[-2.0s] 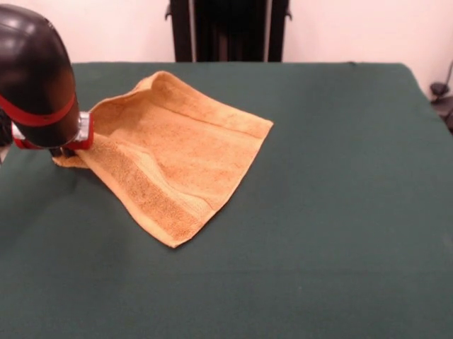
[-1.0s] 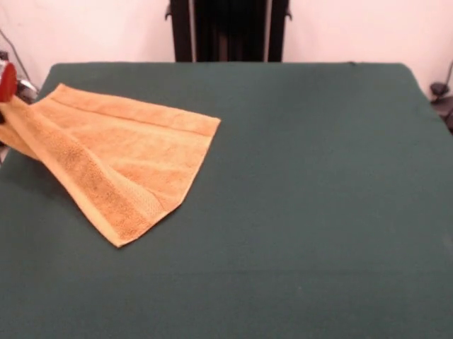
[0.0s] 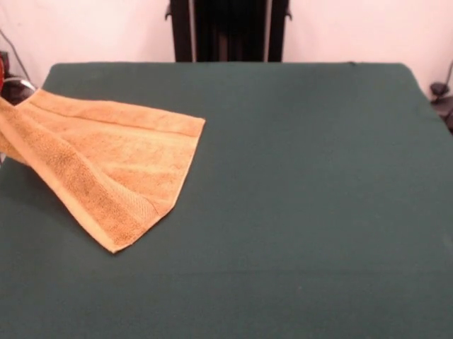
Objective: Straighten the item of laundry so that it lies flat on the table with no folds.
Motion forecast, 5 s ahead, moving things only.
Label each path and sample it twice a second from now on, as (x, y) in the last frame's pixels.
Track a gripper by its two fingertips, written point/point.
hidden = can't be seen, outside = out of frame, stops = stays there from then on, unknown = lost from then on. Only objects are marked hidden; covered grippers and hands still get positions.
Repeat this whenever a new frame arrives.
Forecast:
orange towel: (98, 158) (99, 164) (100, 166) (100, 165) (101, 165) (101, 166) (100, 168) (100, 172) (101, 173) (102, 174) (108, 173)
gripper: outside outside outside outside (2, 180)/(2, 180) (0, 182)/(0, 182) outside (6, 203)/(6, 203) (19, 215)/(19, 215) (19, 215)/(19, 215) (28, 220)/(28, 220)

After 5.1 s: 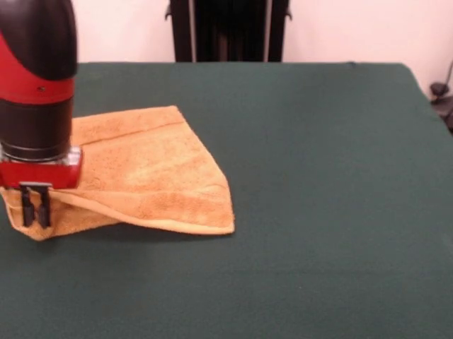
orange towel: (110, 173) (120, 178) stops
gripper: (45, 227)/(45, 227) (79, 253)/(79, 253) (79, 253)/(79, 253) (79, 254)/(79, 254) (78, 254)/(78, 254) (78, 254)/(78, 254) (78, 254)/(78, 254) (76, 256)/(76, 256) (76, 256)/(76, 256) (77, 240)/(77, 240) (76, 229)/(76, 229)

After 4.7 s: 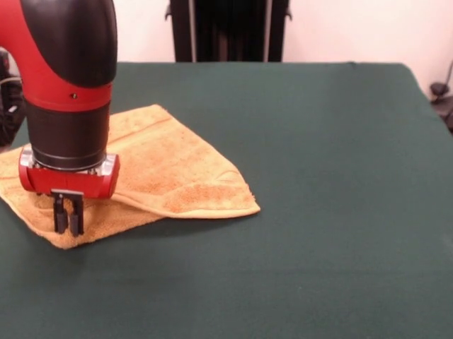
gripper: (74, 233)/(74, 233) (77, 229)/(77, 229) (77, 228)/(77, 228) (81, 223)/(73, 223) (101, 212)/(68, 210) (102, 211)/(70, 208) (100, 211)/(67, 209) (95, 195)/(62, 193) (82, 141)/(46, 138) (52, 109)/(12, 104) (33, 132)/outside

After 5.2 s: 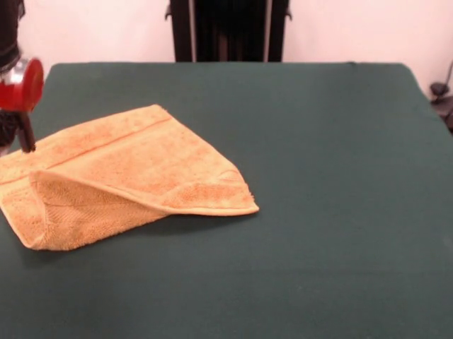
gripper: (22, 157)/outside (33, 183)/(2, 179) (62, 184)/(32, 180) (84, 190)/(53, 187) (77, 191)/(45, 188) (69, 204)/(37, 201) (72, 211)/(40, 209) (70, 222)/(38, 219) (65, 241)/(33, 238) (68, 263)/(34, 260) (90, 286)/(54, 284)

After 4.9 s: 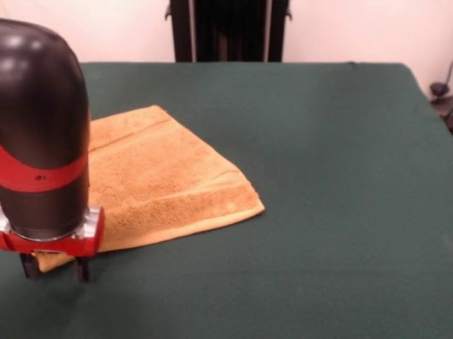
gripper: (80, 280)/(44, 278) (104, 289)/(67, 287) (100, 279)/(61, 278) (51, 258)/(9, 255) (21, 234)/outside (6, 245)/outside (28, 247)/outside (55, 232)/(23, 228) (59, 211)/(27, 207) (57, 212)/(25, 208) (61, 220)/(28, 217)

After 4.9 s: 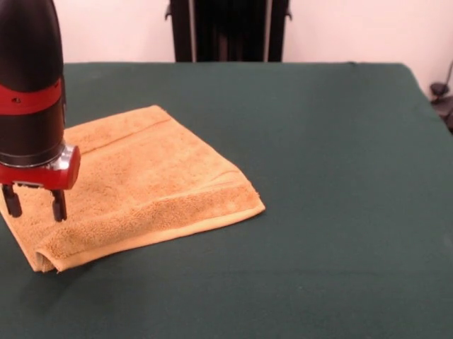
orange towel: (118, 185) (118, 186) (118, 186) (118, 186) (115, 191) (110, 205) (107, 220) stops
gripper: (59, 219)/(27, 216) (71, 230)/(40, 227) (71, 231)/(40, 228) (71, 231)/(40, 228) (72, 235)/(40, 232) (79, 261)/(45, 258) (84, 276)/(49, 273) stops

